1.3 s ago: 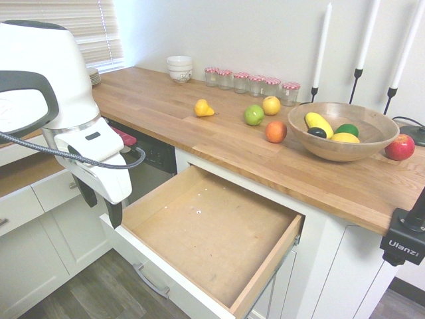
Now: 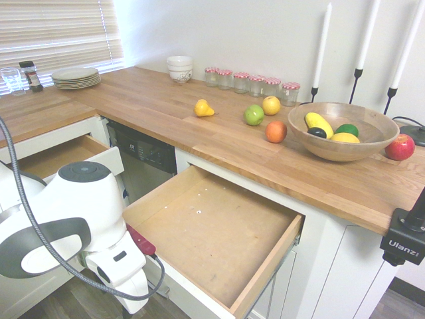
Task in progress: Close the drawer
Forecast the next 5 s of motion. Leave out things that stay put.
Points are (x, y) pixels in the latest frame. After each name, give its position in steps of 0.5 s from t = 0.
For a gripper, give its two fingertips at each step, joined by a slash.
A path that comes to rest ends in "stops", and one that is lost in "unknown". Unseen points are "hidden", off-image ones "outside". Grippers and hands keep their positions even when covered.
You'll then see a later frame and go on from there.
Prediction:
white wooden drawer: (203, 243) (203, 243) (203, 243) (203, 243) (203, 243) (204, 242) (212, 237) (224, 229) (234, 221) (240, 215) (245, 211)
gripper: (130, 316)/(110, 292) (151, 318)/(129, 298) (154, 311)/(133, 293) (153, 307)/(136, 293) (150, 302)/(141, 294) (147, 297)/(146, 296) (159, 281)/(159, 281) (178, 261)/(178, 261) (196, 245)/(196, 245) (209, 233)/(209, 233) (218, 223)/(218, 223)

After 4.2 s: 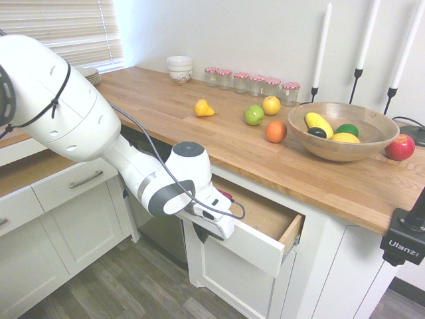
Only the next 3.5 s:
white wooden drawer: (238, 217) (242, 213) (246, 209) stops
gripper: (204, 239)/(204, 239) (212, 231)/(212, 231) (220, 218)/(220, 218) (222, 214)/(222, 214) (222, 213)/(222, 213) (220, 219)/(220, 219) (202, 217)/(202, 217) (169, 237)/(168, 237)

